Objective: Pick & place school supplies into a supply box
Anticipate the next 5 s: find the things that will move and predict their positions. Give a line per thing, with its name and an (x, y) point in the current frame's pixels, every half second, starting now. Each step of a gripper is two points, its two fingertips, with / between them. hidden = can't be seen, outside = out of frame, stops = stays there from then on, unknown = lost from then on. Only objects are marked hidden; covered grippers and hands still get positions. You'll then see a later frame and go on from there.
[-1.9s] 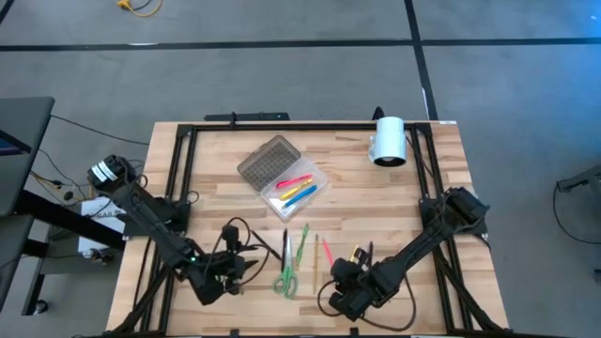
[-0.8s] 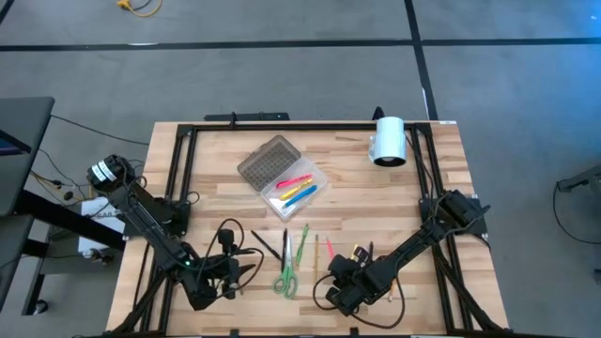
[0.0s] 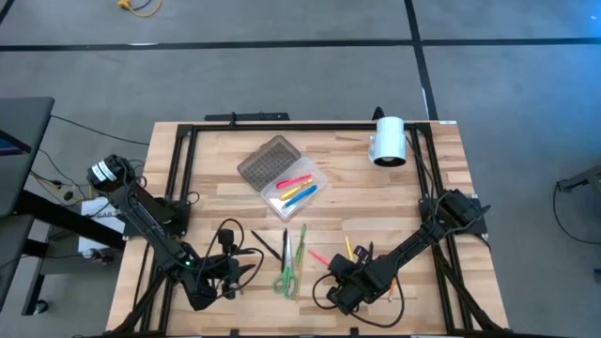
coral pink pen: (324, 261) (324, 261) (324, 261) (322, 254) (313, 243) (299, 202) (297, 191) stops
robot's right gripper: (339, 274)/(339, 273) (338, 271)/(338, 271) (338, 271)/(338, 270) (337, 265)/(337, 265) (327, 249)/(327, 249) (316, 206)/(316, 206) (305, 189)/(305, 189) (307, 187)/(307, 187) (304, 187)/(304, 182) (307, 190)/(307, 185) (309, 239)/(308, 234)

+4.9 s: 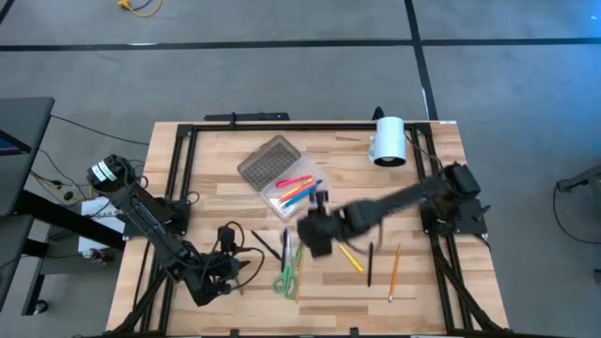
robot's left gripper: (251, 250)/(251, 261) (253, 263)/(250, 273) (236, 269)/(232, 279) (236, 268)/(233, 278) (235, 271)/(232, 281) (237, 270)/(235, 278) (240, 271)/(239, 274) (240, 271)/(239, 274) (240, 271)/(239, 274) (243, 266)/(242, 269) (245, 262)/(245, 265)
robot's right gripper: (306, 225)/(306, 220) (332, 285)/(331, 280) (338, 289)/(338, 283) stops

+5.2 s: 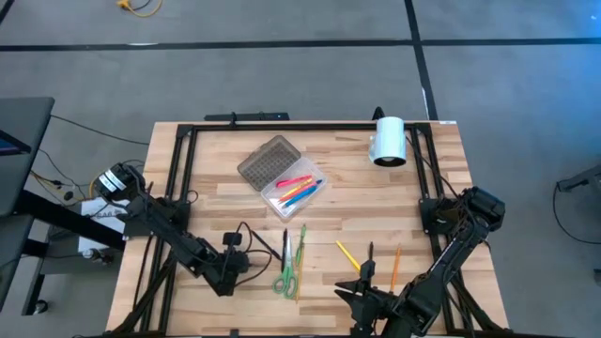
grey pen: hidden hidden hidden hidden hidden hidden (291, 161) (293, 165) (296, 179) (292, 189) (292, 189)
robot's left gripper: (243, 265)/(243, 268) (244, 265)/(244, 266) (245, 264)/(245, 265) (250, 262)/(250, 263) (261, 252)/(261, 253) (285, 207)/(285, 207) (293, 180)/(293, 181) (291, 175)/(293, 179) (296, 199)/(297, 205) (279, 255)/(277, 261) (266, 271)/(263, 277)
robot's right gripper: (336, 290)/(336, 285) (336, 291)/(336, 285) (336, 291)/(336, 285) (336, 291)/(336, 285) (336, 290)/(336, 285) (336, 290)/(336, 285) (336, 290)/(336, 285) (335, 289)/(336, 283) (337, 280)/(338, 275) (338, 270)/(340, 265) (343, 259)/(346, 255)

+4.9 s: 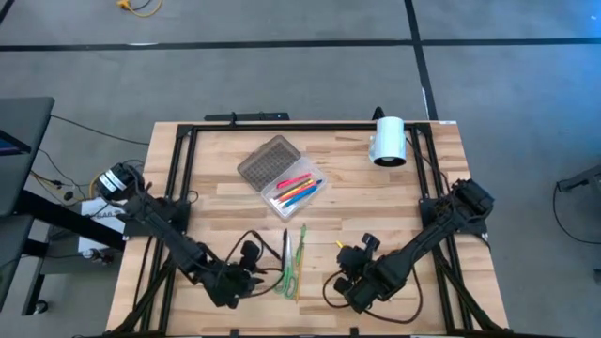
yellow pen: (349, 256) (349, 256) (349, 256) (348, 257) (347, 257) (337, 253) (333, 251) (331, 249) (331, 249) (327, 244) (321, 241)
robot's right gripper: (342, 259)/(344, 255) (350, 255)/(353, 251) (346, 254)/(349, 250) (347, 258)/(350, 255) (348, 260)/(350, 256) (336, 253)/(337, 252) (330, 250)/(330, 248) (329, 250)/(330, 248) (329, 249)/(329, 248) (327, 246)/(327, 245) (321, 242)/(321, 241)

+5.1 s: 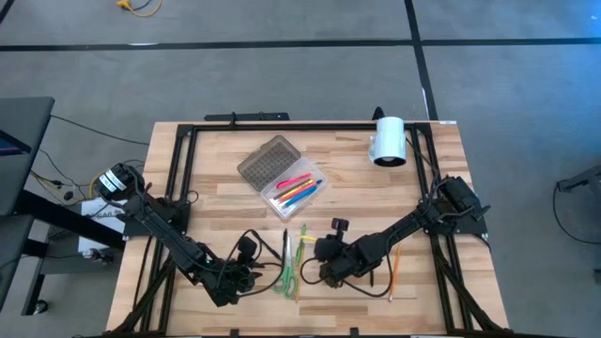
yellow pen: (319, 240) (307, 220) (300, 190) (300, 181) stops
robot's left gripper: (265, 267)/(263, 274) (262, 264)/(260, 270) (261, 264)/(259, 270) (261, 263)/(259, 269) (262, 262)/(260, 268) (270, 249)/(268, 255) (272, 245)/(270, 251) (274, 245)/(272, 250) (266, 251)/(266, 252) (263, 251)/(263, 252) (261, 246)/(261, 247)
robot's right gripper: (319, 242)/(319, 241) (308, 220)/(308, 219) (302, 192)/(302, 190) (299, 184)/(299, 180) (297, 193)/(298, 185) (296, 238)/(295, 231) (303, 270)/(303, 263) (305, 279)/(305, 271) (306, 280)/(306, 273) (311, 271)/(311, 264) (311, 270)/(311, 263)

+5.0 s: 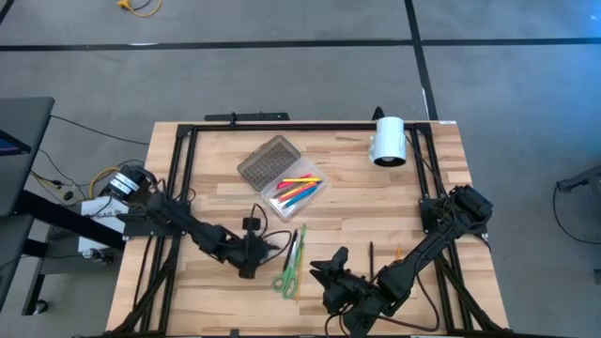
black pen: (259, 245) (253, 238) (254, 237) (268, 212) (291, 188) (295, 180) stops
robot's left gripper: (261, 246)/(261, 247) (258, 237)/(258, 239) (259, 234)/(259, 236) (271, 214)/(272, 216) (299, 187)/(299, 189) (297, 179)/(298, 181) (300, 179)/(301, 183) (288, 189)/(290, 197) (278, 231)/(278, 240) (261, 249)/(262, 257) (259, 253)/(260, 261)
robot's right gripper: (311, 270)/(311, 263) (310, 269)/(310, 262) (310, 268)/(310, 261) (309, 266)/(309, 259) (309, 266)/(310, 259) (313, 263)/(313, 256) (313, 263)/(313, 256) (322, 256)/(323, 248) (339, 262)/(343, 255) (355, 266)/(361, 261) (372, 267)/(379, 264)

